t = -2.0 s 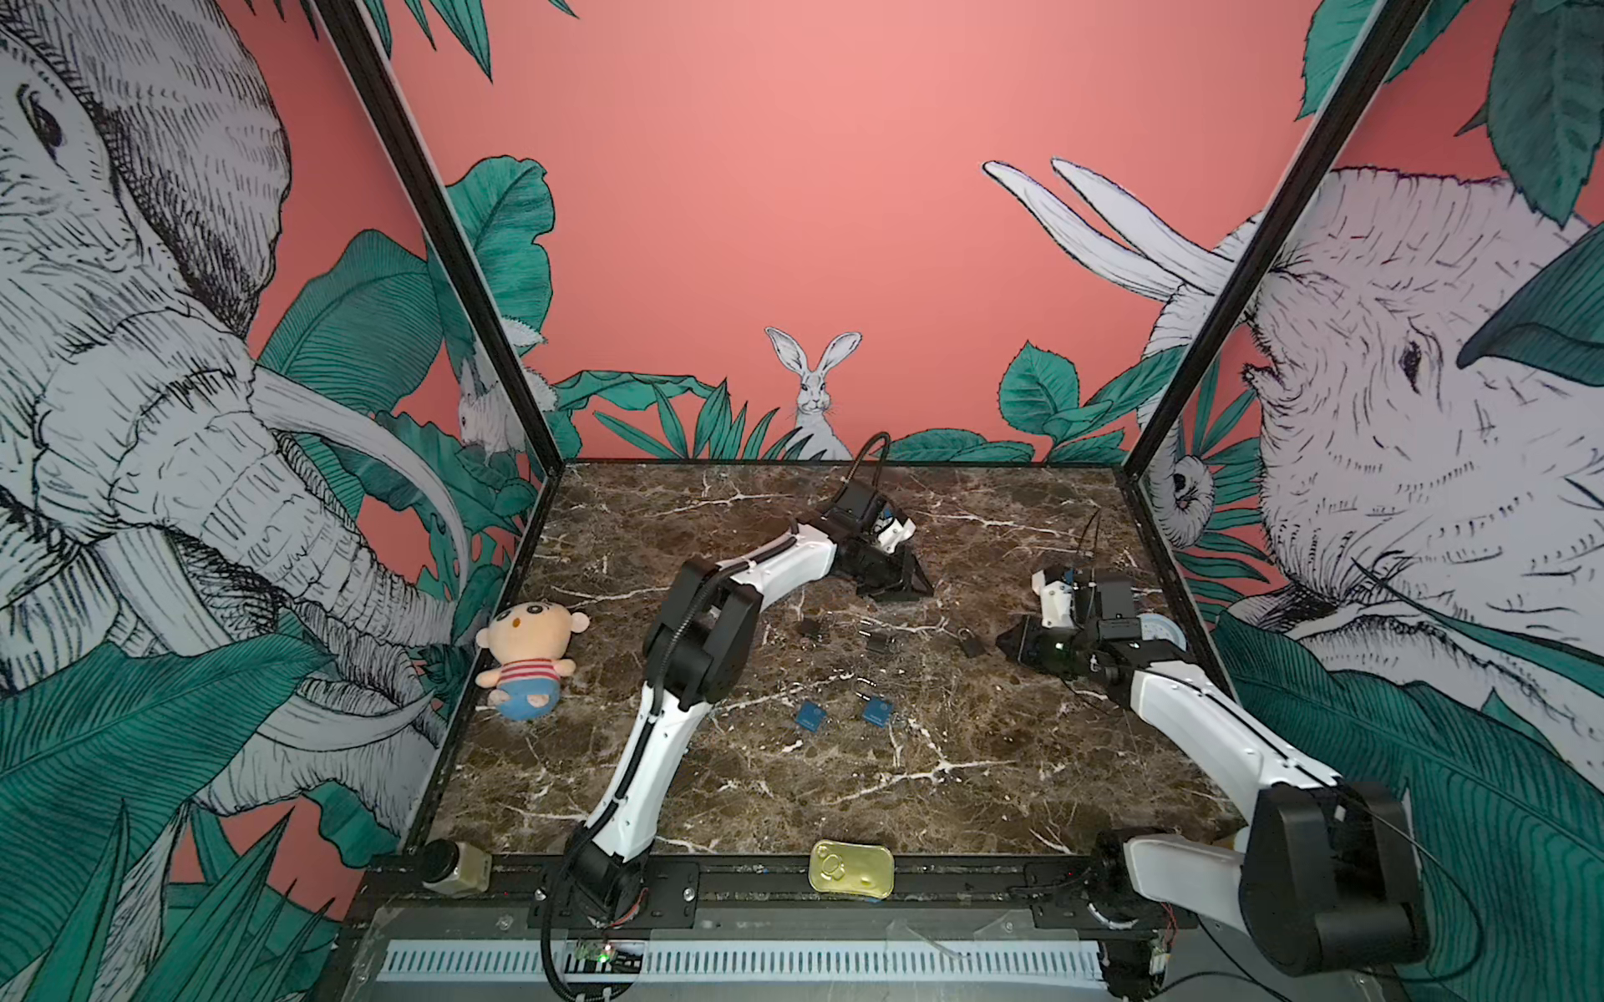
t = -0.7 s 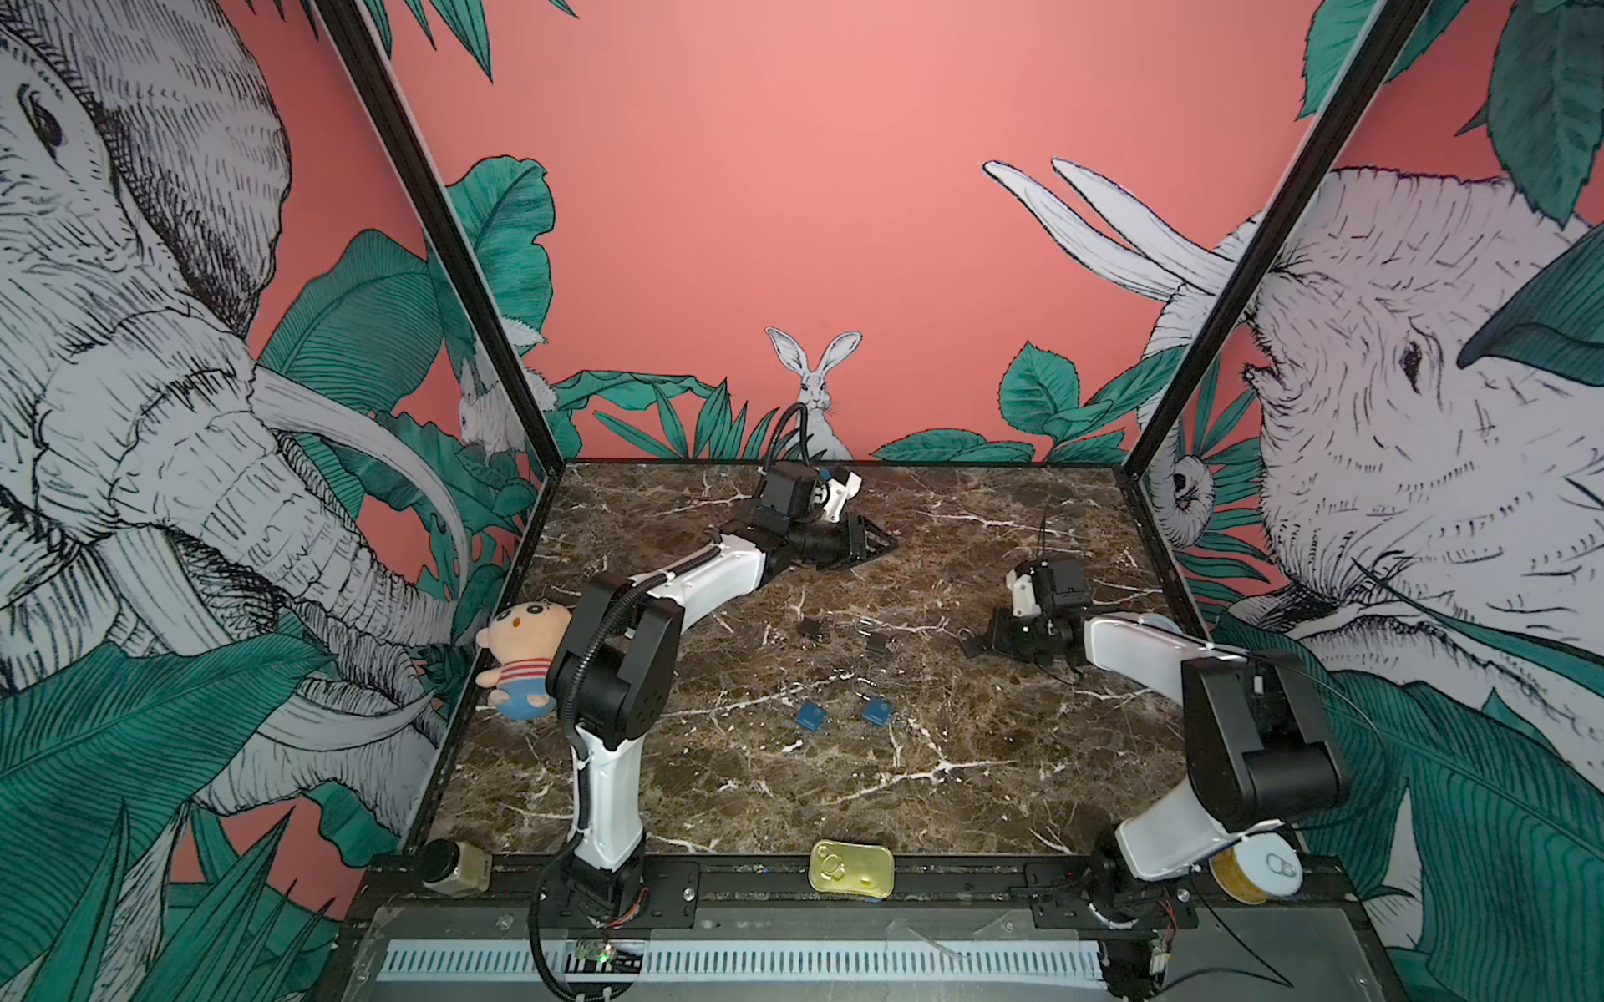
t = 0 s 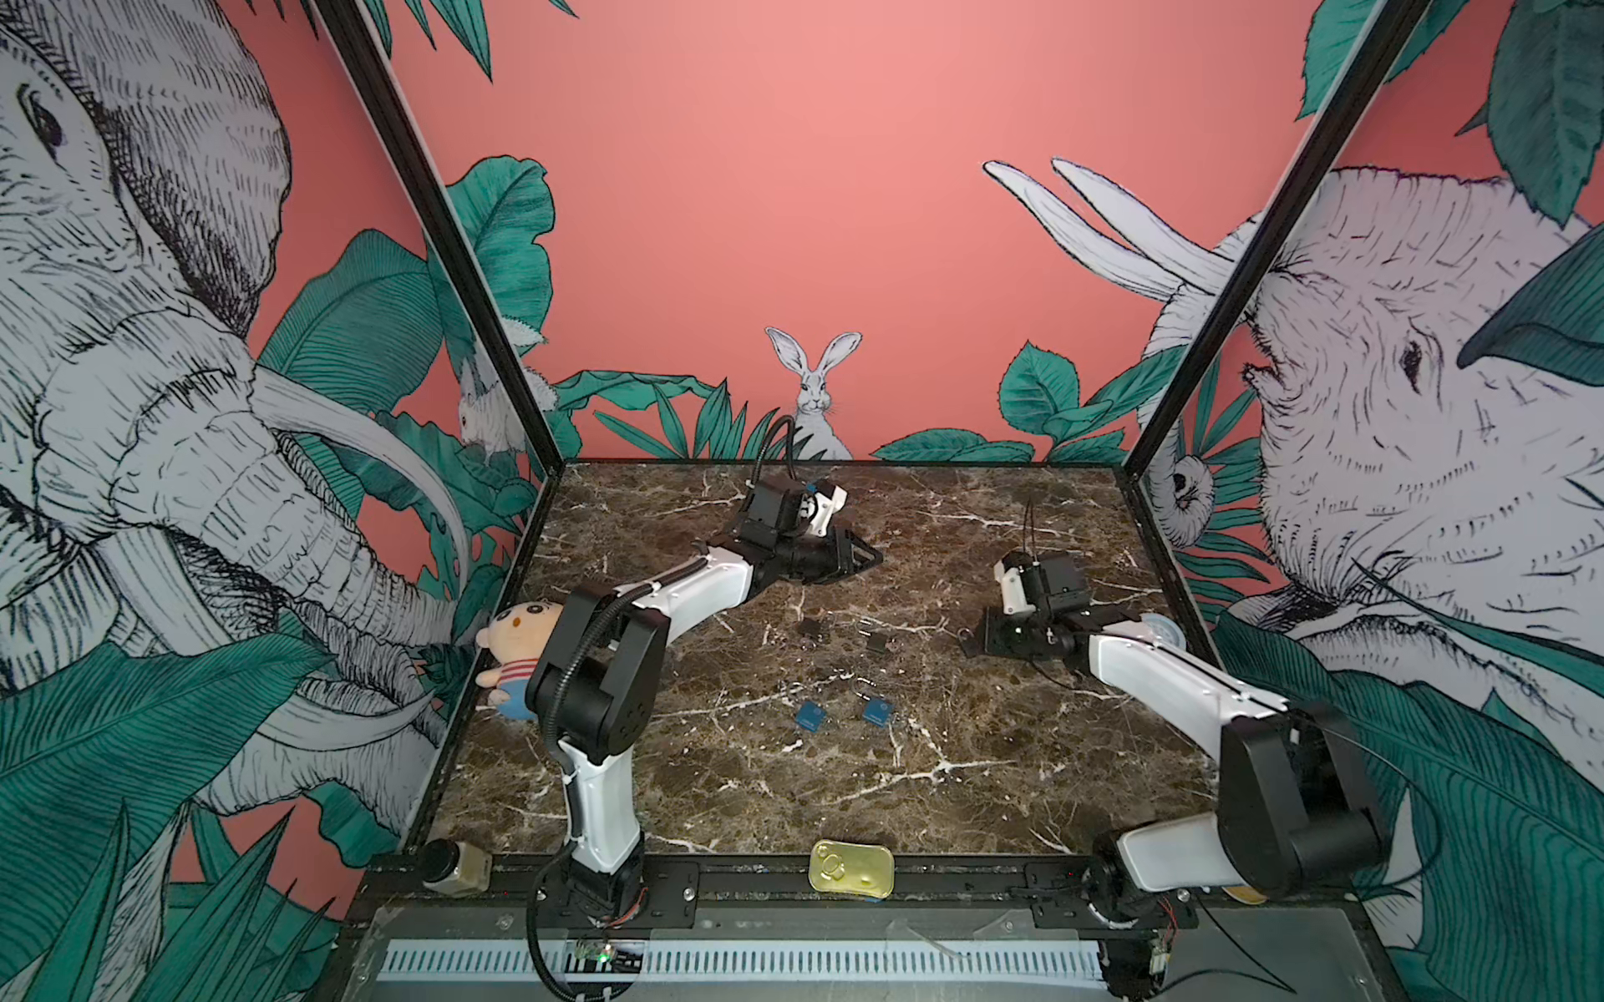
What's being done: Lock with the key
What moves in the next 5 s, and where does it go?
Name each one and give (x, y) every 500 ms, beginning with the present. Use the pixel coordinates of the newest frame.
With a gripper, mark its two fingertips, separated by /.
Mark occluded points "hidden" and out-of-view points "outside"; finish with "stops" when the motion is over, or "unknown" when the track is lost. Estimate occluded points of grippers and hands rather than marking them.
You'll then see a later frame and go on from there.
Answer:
robot's left gripper: (868, 562)/(879, 557) (792, 585)/(805, 580) (767, 598)/(782, 593) (764, 602)/(779, 596) (765, 604)/(779, 598) (767, 604)/(781, 599) (768, 603)/(782, 598) (775, 610)/(789, 606) (830, 637)/(843, 634) (853, 639)/(865, 635) (864, 641)/(873, 638)
robot's right gripper: (973, 634)/(982, 636) (910, 680)/(925, 672) (873, 707)/(895, 690) (871, 727)/(890, 708) (869, 726)/(886, 710) (864, 722)/(882, 704) (861, 719)/(877, 702) (864, 714)/(877, 701) (862, 686)/(876, 672) stops

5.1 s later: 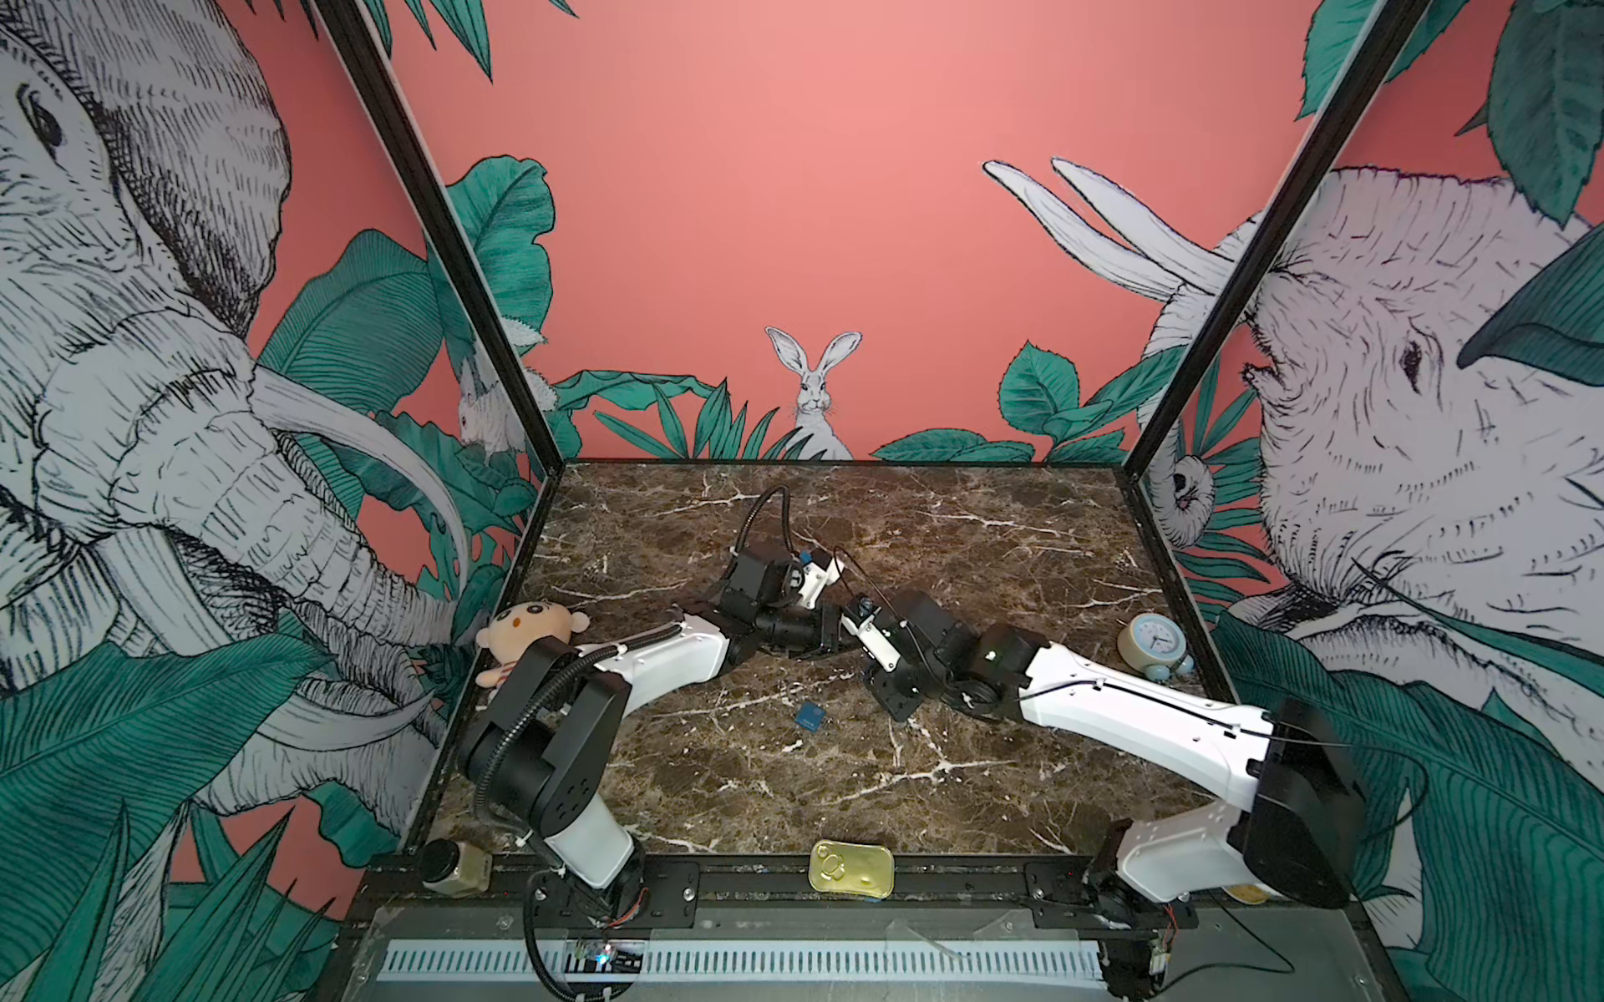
robot's left gripper: (866, 642)/(874, 639) (872, 641)/(875, 641) (873, 636)/(874, 635) (873, 610)/(874, 609) (876, 600)/(877, 600) (882, 599)/(883, 598) (884, 600)/(885, 599) (885, 600)/(887, 599) (887, 598)/(889, 597) (880, 598)/(888, 594) (868, 589)/(883, 589)
robot's right gripper: (866, 683)/(881, 670) (867, 684)/(882, 670) (860, 682)/(886, 660) (903, 657)/(928, 647) (895, 648)/(913, 641) (883, 638)/(897, 632) (882, 639)/(889, 636) (882, 638)/(893, 632) (881, 636)/(886, 633) (887, 640)/(891, 638) (891, 663)/(895, 661)

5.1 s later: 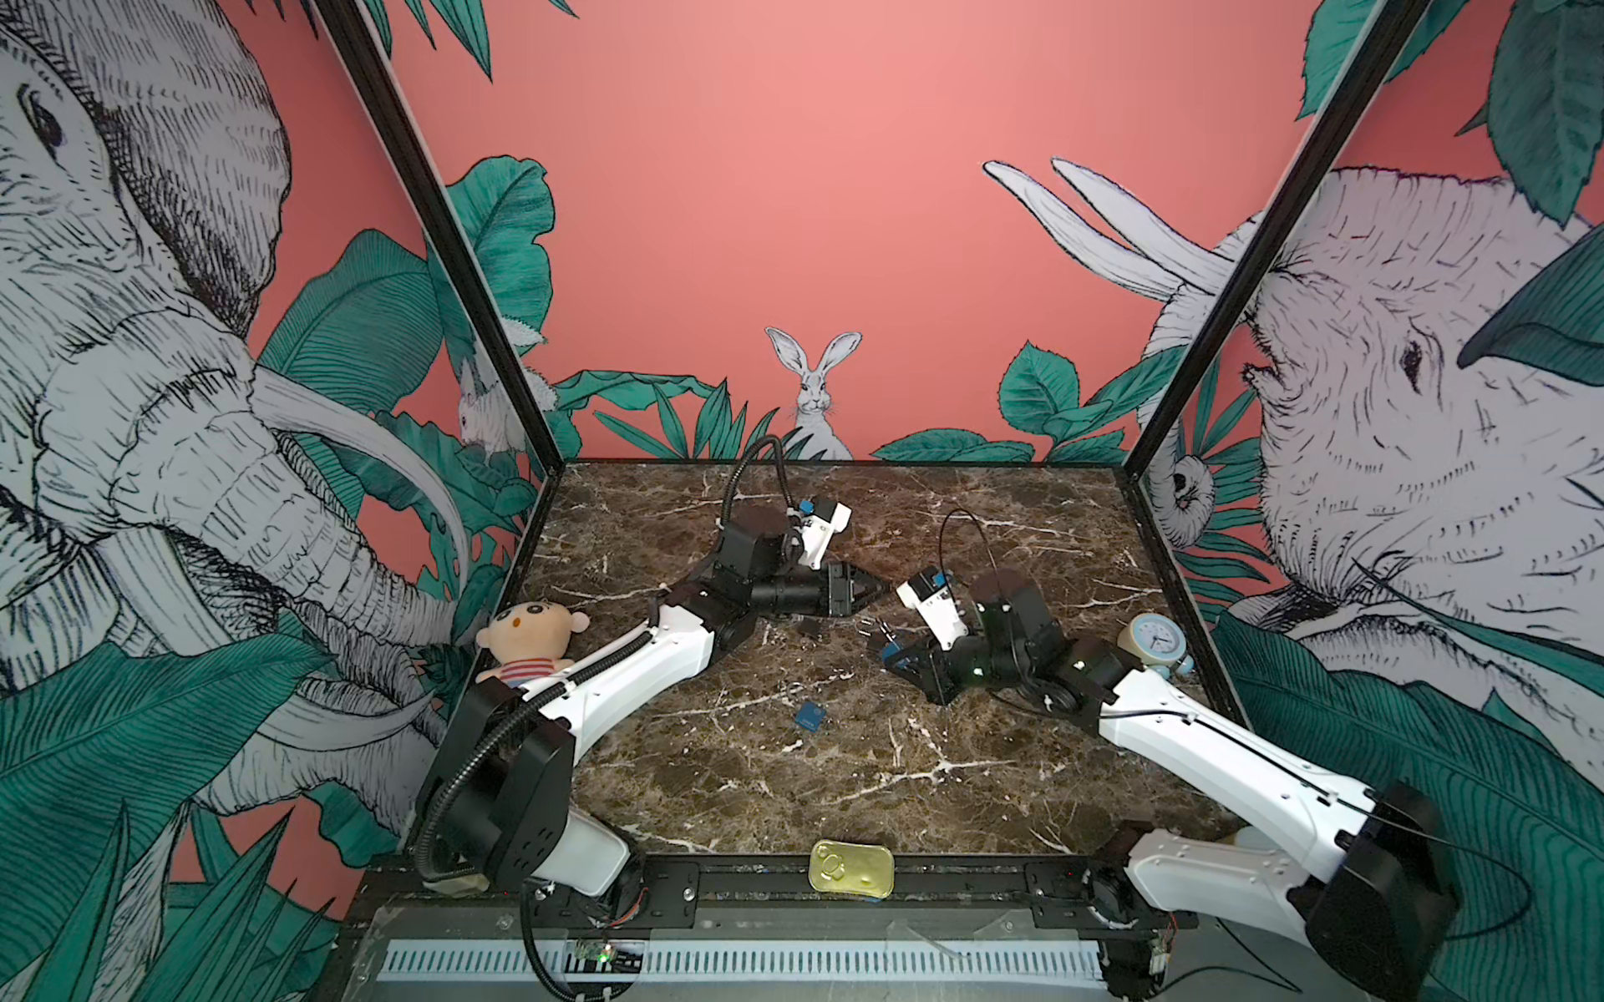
robot's left gripper: (877, 588)/(890, 588) (890, 611)/(899, 611) (882, 614)/(891, 615) (880, 609)/(887, 609) (879, 610)/(884, 610) (875, 617)/(880, 617) (873, 617)/(873, 617) (872, 608)/(873, 608) (873, 611)/(874, 611) (875, 625)/(876, 625) (878, 640)/(880, 640)

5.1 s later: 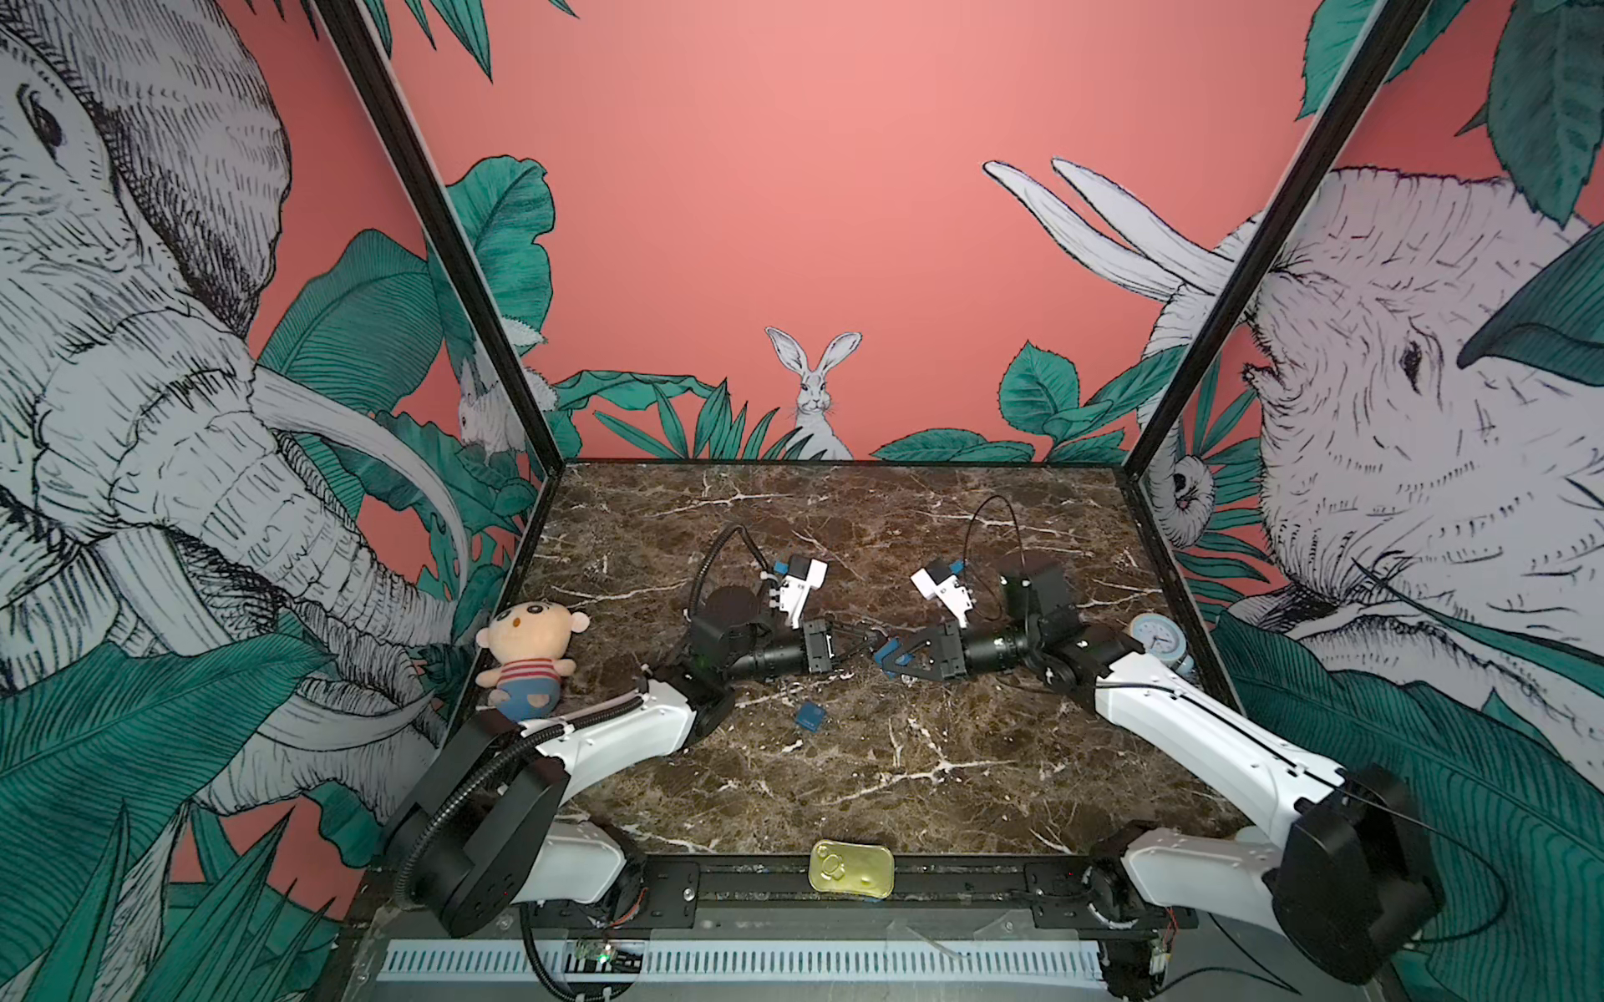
blue padlock: (887, 651) (884, 651) (880, 651) (884, 631) (883, 628) (880, 626) (872, 614) (872, 606) stops
small silver key: (907, 676) (903, 675) (898, 674) (901, 654) (900, 648) (896, 644) (889, 635) (885, 628) stops
robot's left gripper: (877, 644)/(878, 644) (874, 652)/(875, 651) (869, 648)/(871, 647) (878, 620)/(880, 620) (878, 611)/(880, 611) (864, 606)/(865, 606) (859, 600)/(860, 600) (855, 591)/(857, 590) stops
robot's right gripper: (883, 664)/(885, 665) (879, 665)/(880, 666) (875, 662)/(877, 663) (882, 643)/(883, 643) (879, 625)/(886, 625) (889, 621)/(897, 619) (898, 617)/(904, 618) (892, 617)/(895, 618) stops

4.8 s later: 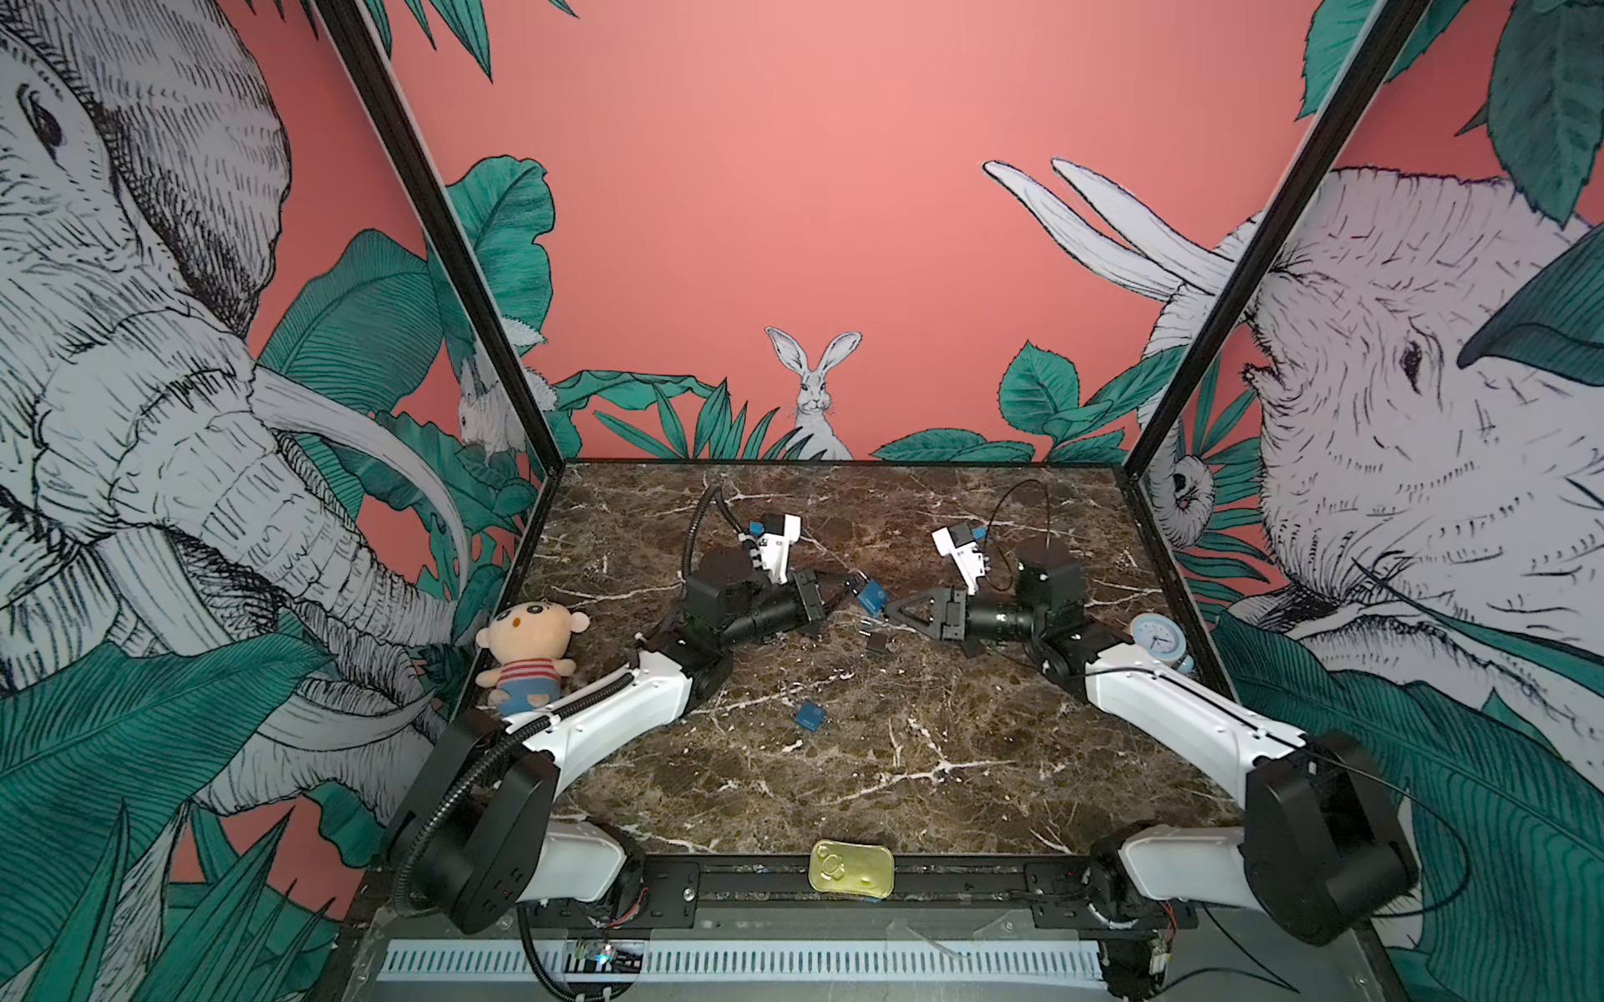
blue padlock: (870, 594) (870, 594) (868, 593) (862, 588) (856, 586) (835, 563) (848, 579) (910, 644) (947, 677) (978, 705) (982, 709)
robot's left gripper: (855, 581)/(857, 581) (856, 581)/(857, 580) (853, 577)/(854, 576) (846, 569)/(847, 568) (833, 568)/(835, 567) (805, 543)/(806, 542) (820, 542)/(822, 541) (918, 643)/(920, 643) (963, 678)/(965, 677) (976, 688)/(978, 688) (973, 689)/(983, 686)
robot's right gripper: (887, 612)/(893, 612) (885, 608)/(892, 609) (880, 612)/(884, 613) (876, 608)/(876, 608) (871, 609)/(871, 609) (870, 613)/(870, 613) (913, 620)/(913, 620) (1003, 654)/(1003, 654) (1028, 678)/(1028, 678) (1023, 683)/(1023, 683) (1017, 688)/(1017, 688)

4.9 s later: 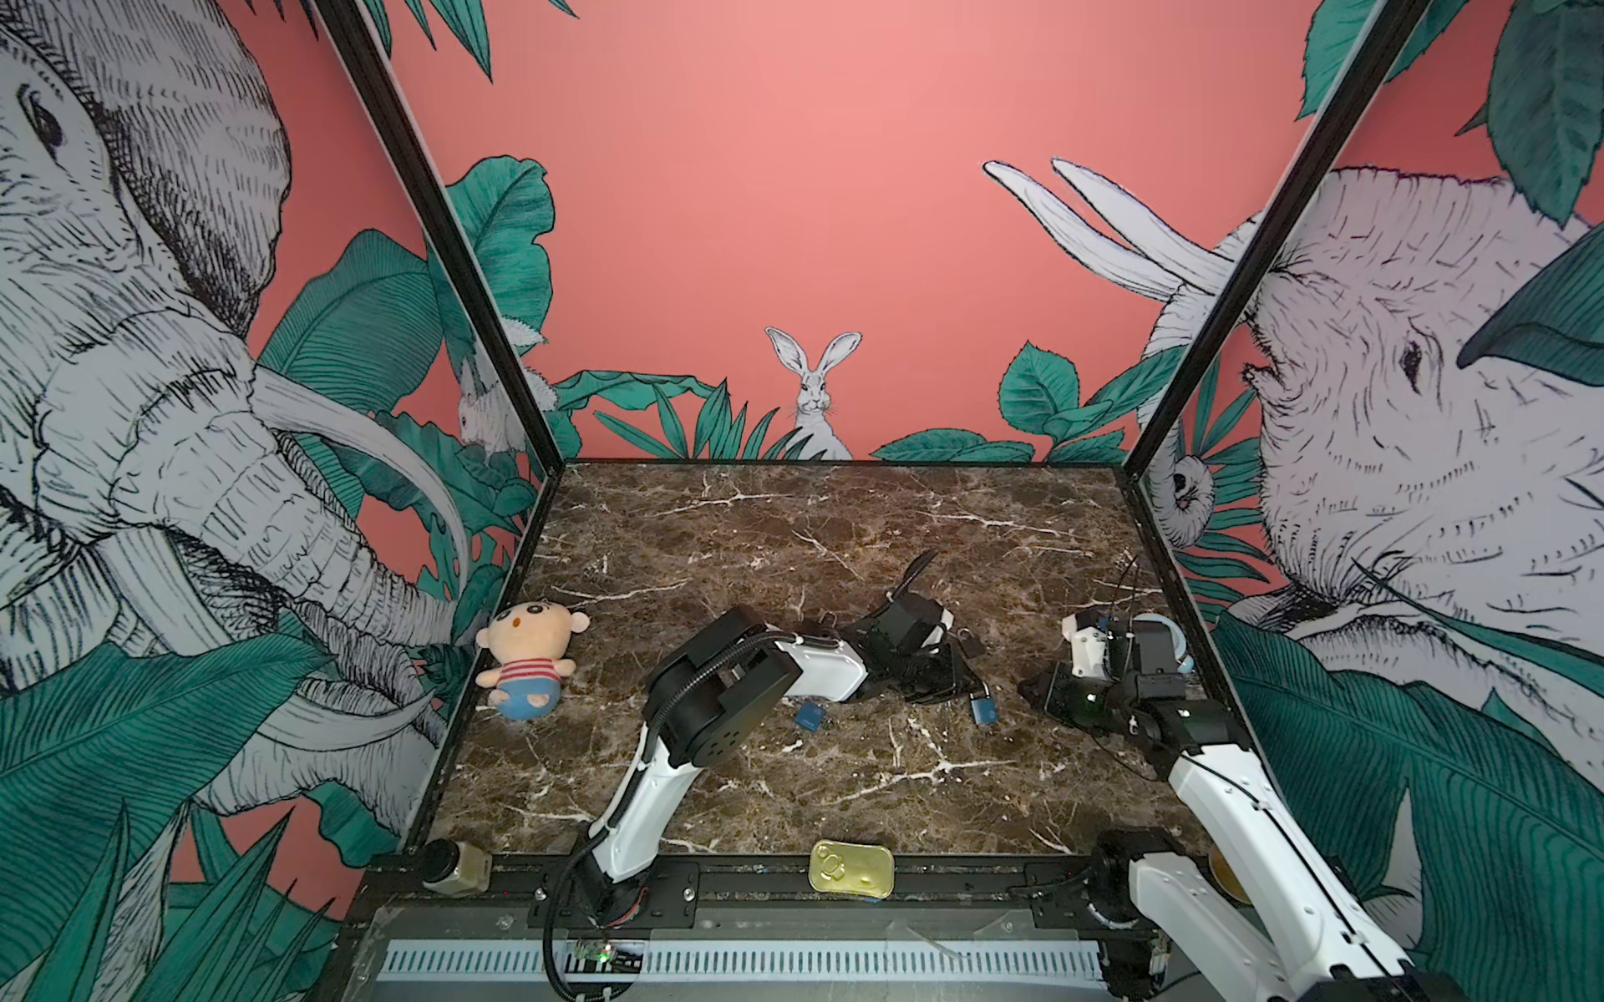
robot's left gripper: (974, 690)/(983, 687) (956, 689)/(966, 686) (950, 664)/(960, 661) (927, 657)/(937, 655) (887, 637)/(898, 635) (796, 610)/(805, 607) (768, 617)/(777, 613) stops
robot's right gripper: (1019, 687)/(1019, 687) (1010, 703)/(1010, 703) (1002, 697)/(1002, 697) (996, 691)/(1000, 694) (991, 683)/(998, 686) (913, 639)/(929, 636) (875, 626)/(891, 622) (868, 638)/(885, 635) (863, 656)/(881, 652) stops

